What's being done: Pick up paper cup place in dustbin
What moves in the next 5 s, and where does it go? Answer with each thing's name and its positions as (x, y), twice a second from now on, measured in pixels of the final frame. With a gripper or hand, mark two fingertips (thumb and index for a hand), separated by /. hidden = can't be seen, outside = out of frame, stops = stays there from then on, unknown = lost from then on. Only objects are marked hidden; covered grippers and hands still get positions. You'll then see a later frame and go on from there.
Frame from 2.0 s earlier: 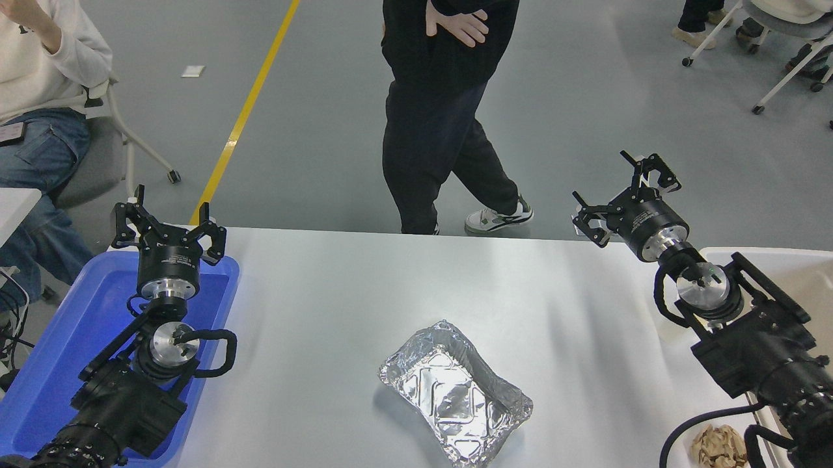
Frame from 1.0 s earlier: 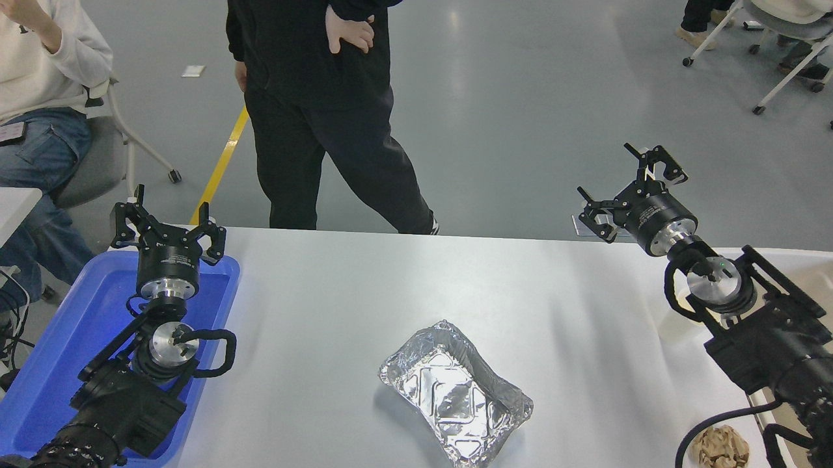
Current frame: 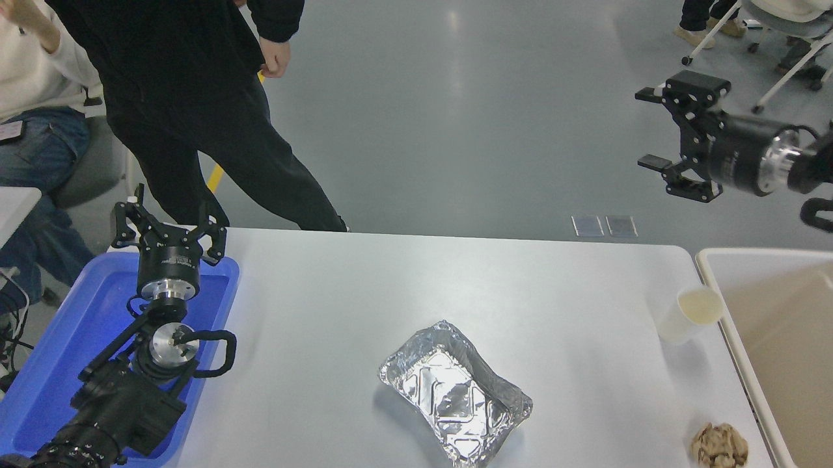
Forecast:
white paper cup: (690, 316) (690, 316) (690, 316) (690, 316) (690, 316) (690, 316) (690, 316) (690, 316) (692, 316) (696, 317) (706, 311)
walking person's hand: (263, 72)/(277, 75) (197, 20)/(211, 15) outside outside outside outside outside outside outside outside outside
robot's right gripper: (642, 99)/(642, 160) (643, 124)/(683, 166) (703, 195)/(773, 193) (746, 237)/(817, 225) (720, 283)/(782, 278) (714, 294)/(775, 293) (709, 293)/(767, 293) (701, 297)/(756, 298) (705, 302)/(745, 303) (727, 310)/(727, 310) (728, 307)/(728, 307)

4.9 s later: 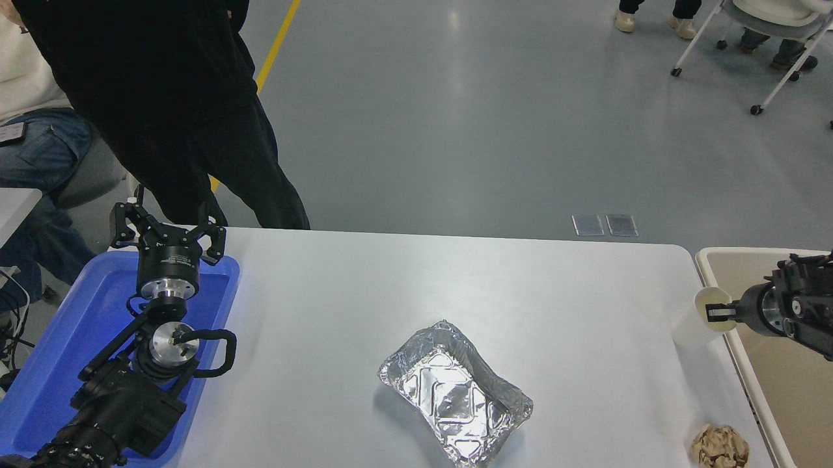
white paper cup: (704, 317) (713, 286) (750, 233) (783, 194) hidden hidden hidden hidden (814, 341) hidden hidden
robot's right gripper: (729, 309)/(729, 309) (733, 279)/(733, 279) (773, 221)/(773, 221) (819, 175)/(819, 175) outside outside outside outside outside outside outside

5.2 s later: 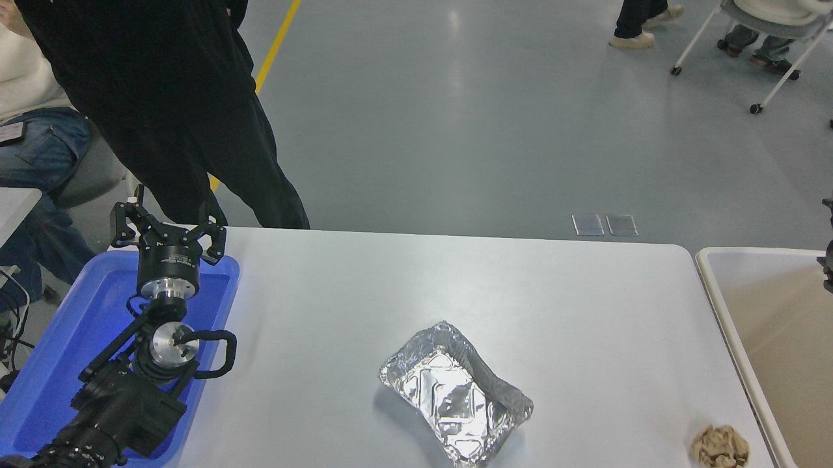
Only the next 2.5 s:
robot's right gripper: outside/(827, 255) (776, 134)/(799, 184) (701, 98)/(751, 132) (580, 127)/(641, 138) (492, 199)/(558, 193) (525, 270)/(593, 264)

